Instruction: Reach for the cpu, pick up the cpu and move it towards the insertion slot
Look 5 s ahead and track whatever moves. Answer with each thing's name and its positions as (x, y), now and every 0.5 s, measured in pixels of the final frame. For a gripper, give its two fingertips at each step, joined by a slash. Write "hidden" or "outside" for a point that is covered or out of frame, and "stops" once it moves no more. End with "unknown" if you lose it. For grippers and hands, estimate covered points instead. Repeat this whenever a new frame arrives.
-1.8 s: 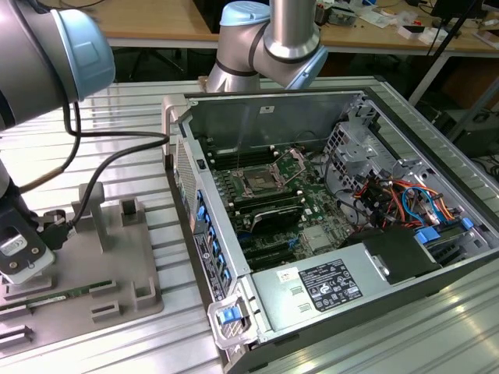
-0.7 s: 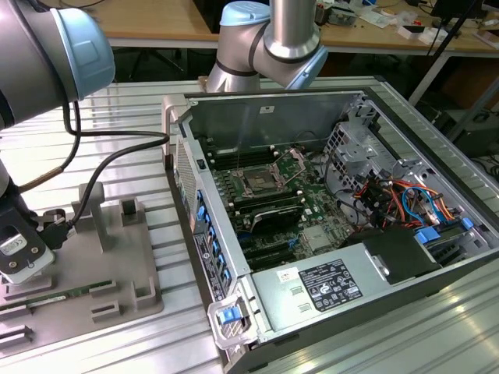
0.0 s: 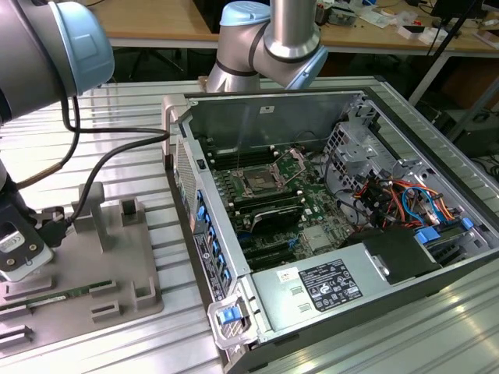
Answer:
silver square CPU: (25, 261) (23, 260) (23, 259) (22, 259) (21, 258) (21, 258) (21, 258) (20, 256) (18, 255) stops
gripper: (48, 264)/(11, 273) (47, 263)/(10, 272) (47, 263)/(10, 271) (47, 263)/(10, 271) (46, 262)/(9, 270) (46, 261)/(8, 270) (46, 261)/(8, 270) (45, 260)/(7, 269) (44, 258)/(5, 267) stops

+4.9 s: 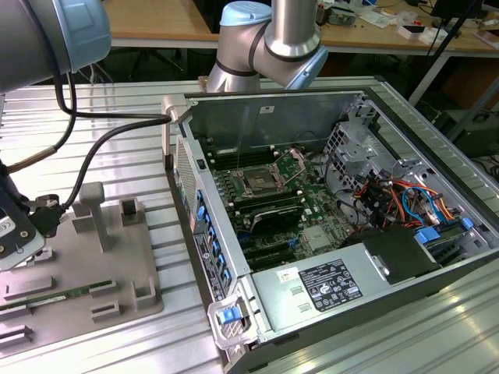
silver square CPU: (16, 253) (16, 252) (15, 251) (14, 251) (14, 250) (13, 249) (12, 247) stops
gripper: (42, 256)/(4, 265) (42, 255)/(3, 264) (41, 254)/(2, 263) (41, 254)/(2, 262) (40, 252)/(1, 261) (40, 251)/(0, 260) (40, 250)/outside stops

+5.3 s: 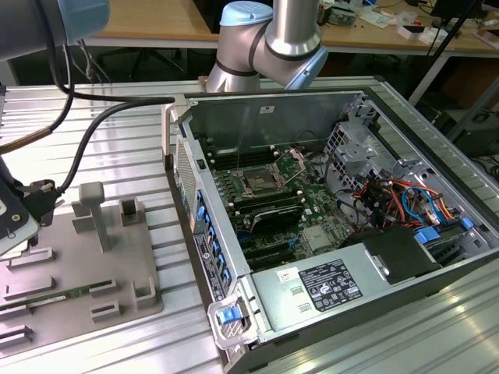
silver square CPU: (9, 243) (8, 243) (8, 242) (8, 242) (7, 240) (6, 239) (5, 237) (4, 235) (3, 233) stops
gripper: (38, 247)/outside (37, 246)/outside (37, 246)/outside (37, 246)/outside (36, 245)/outside (35, 244)/outside (34, 241)/outside (32, 239)/outside (31, 237)/outside stops

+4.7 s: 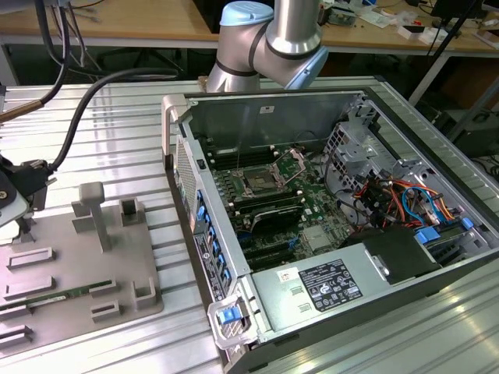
silver square CPU: (2, 230) (2, 229) (2, 229) (1, 227) (0, 225) (0, 222) (0, 220) (0, 219) (3, 218) (7, 217) (3, 210)
gripper: (30, 235)/outside (30, 235)/outside (30, 234)/outside (30, 234)/outside (28, 231)/outside (28, 229)/outside (26, 226)/outside (26, 226)/outside (27, 226)/outside (36, 224)/outside (34, 220)/outside

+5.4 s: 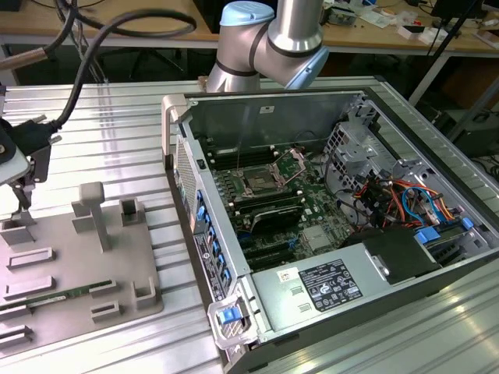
silver square CPU: (0, 205) (0, 199) (0, 198) (1, 198) (3, 195) (6, 191) (9, 188) (15, 187) (18, 186) stops
gripper: (29, 211)/outside (26, 207)/outside (26, 207)/outside (31, 206)/outside (40, 204)/outside (42, 203)/outside (39, 197)/outside (47, 196)/outside (51, 195)/(3, 203) stops

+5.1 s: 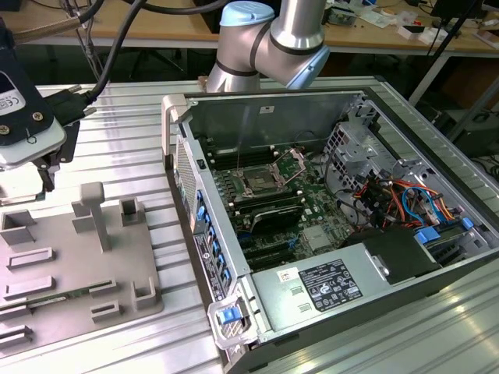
silver square CPU: (20, 186) (19, 177) (17, 170) (22, 169) (26, 169) (29, 168) (33, 168) (37, 168) (38, 167) (41, 167) (43, 166)
gripper: (51, 195)/(3, 203) (49, 182)/outside (48, 181)/outside (54, 180)/(3, 188) (59, 180)/(9, 187) (64, 179)/(15, 186) (67, 179)/(18, 186) (68, 178)/(19, 186) (69, 178)/(20, 186) (71, 178)/(23, 185) (73, 178)/(25, 185)

